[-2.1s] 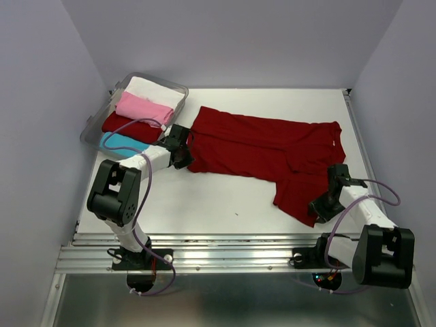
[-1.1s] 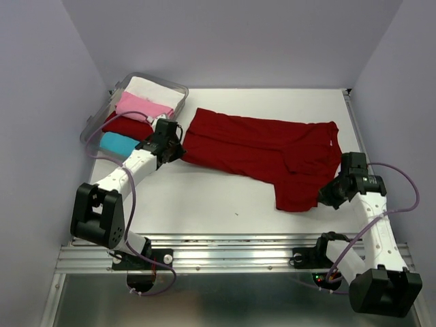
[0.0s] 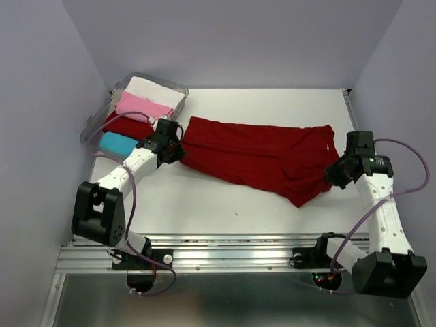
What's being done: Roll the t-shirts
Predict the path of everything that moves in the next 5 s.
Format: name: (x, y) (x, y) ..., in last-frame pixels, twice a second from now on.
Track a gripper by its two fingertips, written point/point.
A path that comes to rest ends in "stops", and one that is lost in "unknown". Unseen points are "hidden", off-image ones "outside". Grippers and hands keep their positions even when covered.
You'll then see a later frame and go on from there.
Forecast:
dark red t-shirt: (266, 155) (264, 152) (263, 150) (263, 148) (262, 147) (262, 150) (261, 156) (261, 160) (262, 162) stops
robot's left gripper: (181, 156)/(181, 156) (182, 145)/(182, 145) (183, 145)/(183, 145) (182, 143)/(182, 143) (181, 143)/(181, 143) (178, 154)/(178, 154) (174, 175)/(174, 175) (171, 175)/(171, 175) (168, 179)/(179, 175) (171, 188)/(181, 183) (176, 195)/(182, 192)
robot's right gripper: (326, 179)/(326, 179) (326, 153)/(326, 153) (326, 141)/(326, 141) (323, 134)/(323, 134) (322, 129)/(322, 129) (325, 151)/(325, 151) (332, 188)/(332, 188) (340, 193)/(340, 193) stops

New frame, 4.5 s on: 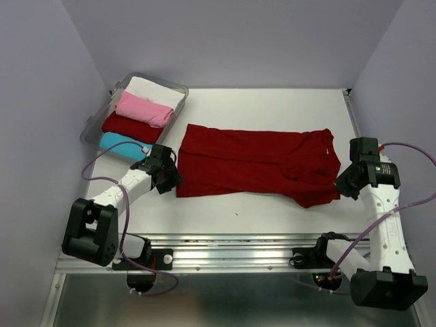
dark red t-shirt: (262, 164) (262, 164) (262, 164) (262, 164) (262, 163) (262, 160) (262, 157) stops
robot's left gripper: (171, 188)/(181, 183) (176, 195)/(182, 192) (180, 193)/(180, 193) (176, 190)/(176, 190) (176, 187)/(176, 187) (181, 169)/(181, 169) (184, 156)/(184, 156) (180, 154)/(187, 151) (183, 140)/(193, 137) (186, 141)/(196, 137) (187, 141)/(197, 137)
robot's right gripper: (341, 191)/(341, 191) (340, 191)/(340, 191) (340, 190)/(340, 190) (341, 191)/(341, 191) (344, 190)/(344, 190) (343, 168)/(343, 168) (338, 152)/(338, 152) (329, 137)/(340, 143) (308, 166)/(317, 173) (300, 167)/(306, 173) (302, 161)/(302, 161)

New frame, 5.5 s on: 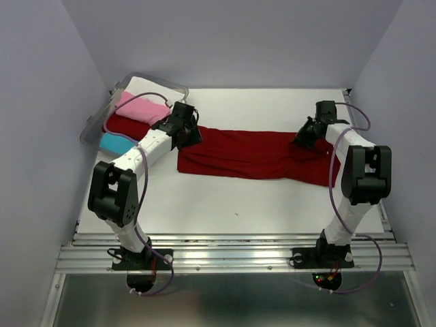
robot's left gripper: (190, 144)/(200, 141) (196, 150)/(206, 147) (197, 153)/(207, 151) (199, 150)/(208, 148) (196, 154)/(205, 152) (193, 158)/(203, 156) (192, 148)/(201, 146) (196, 129)/(204, 127) (188, 150)/(196, 149) (177, 173)/(187, 170) (181, 172)/(189, 169)
robot's right gripper: (291, 141)/(291, 141) (282, 129)/(288, 133) (303, 125)/(308, 128) (302, 148)/(308, 152) (304, 146)/(304, 146) (302, 142)/(306, 145) (309, 136)/(314, 140) (313, 158)/(317, 161) (312, 168)/(316, 171) (313, 167)/(319, 171) (328, 175)/(335, 184)

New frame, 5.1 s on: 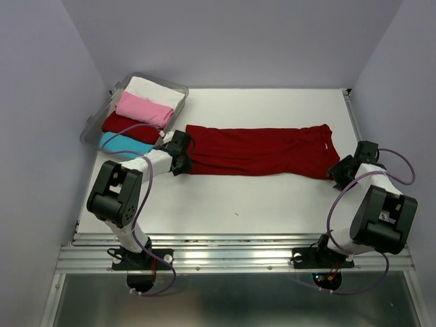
dark red t-shirt: (261, 151) (261, 151) (261, 150) (261, 152) (260, 158) (256, 158) (253, 156) (253, 150) (254, 144) stops
robot's left gripper: (183, 171)/(188, 169) (186, 168)/(186, 168) (181, 167)/(181, 167) (182, 170)/(182, 170) (192, 198)/(199, 196) (188, 173)/(204, 169) (192, 162)/(207, 161) (186, 157)/(201, 155) (186, 161)/(200, 159) (188, 157)/(203, 155) (179, 148)/(193, 146)
robot's right gripper: (326, 175)/(333, 185) (325, 172)/(326, 174) (331, 169)/(331, 169) (332, 169)/(332, 169) (332, 159)/(332, 159) (318, 133)/(329, 146) (312, 136)/(316, 139) (306, 138)/(307, 138) (290, 107)/(291, 108) (287, 106)/(291, 109) (239, 166)/(244, 168)

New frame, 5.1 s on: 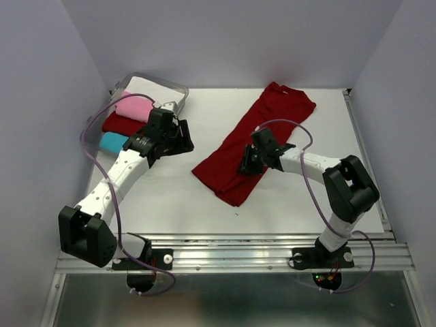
dark red t-shirt: (254, 142) (259, 145) (266, 149) (266, 149) (266, 149) (266, 149) (266, 149) (266, 149) (271, 153) (276, 156) (276, 157)
robot's left gripper: (179, 149)/(193, 146) (179, 154)/(194, 152) (184, 160)/(197, 158) (188, 162)/(201, 160) (187, 163)/(201, 162) (189, 166)/(203, 164) (206, 174)/(210, 174) (217, 178)/(217, 178) (229, 192)/(229, 192) (242, 205)/(242, 205) (228, 175)/(228, 175)
robot's right gripper: (238, 171)/(243, 172) (242, 179)/(246, 181) (279, 184)/(284, 187) (260, 191)/(266, 194) (258, 193)/(258, 193) (246, 193)/(250, 194) (271, 176)/(275, 177) (284, 163)/(284, 163) (290, 164)/(290, 164) (304, 163)/(306, 164) (291, 149)/(295, 151)

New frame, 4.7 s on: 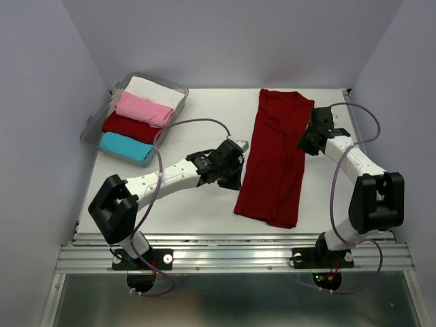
dark red t-shirt: (276, 157) (276, 157) (276, 157) (275, 157) (275, 157) (275, 157) (275, 157) (275, 156) (266, 157) (263, 159) (262, 162)
robot's left gripper: (240, 188)/(240, 188) (225, 174)/(225, 174) (225, 175)/(225, 175) (225, 176)/(225, 176) (226, 176)/(226, 176) (235, 183)/(235, 183) (250, 177)/(250, 177) (251, 181)/(251, 181) (245, 187)/(245, 187) (244, 188)/(244, 188) (238, 188)/(238, 188)
robot's right gripper: (300, 147)/(304, 150) (289, 155)/(295, 158) (290, 159)/(292, 160) (290, 155)/(290, 155) (284, 157)/(288, 158) (286, 143)/(306, 152) (293, 144)/(299, 147) (291, 142)/(293, 143) (272, 138)/(273, 139) (272, 141)/(274, 142) (278, 150)/(280, 150)

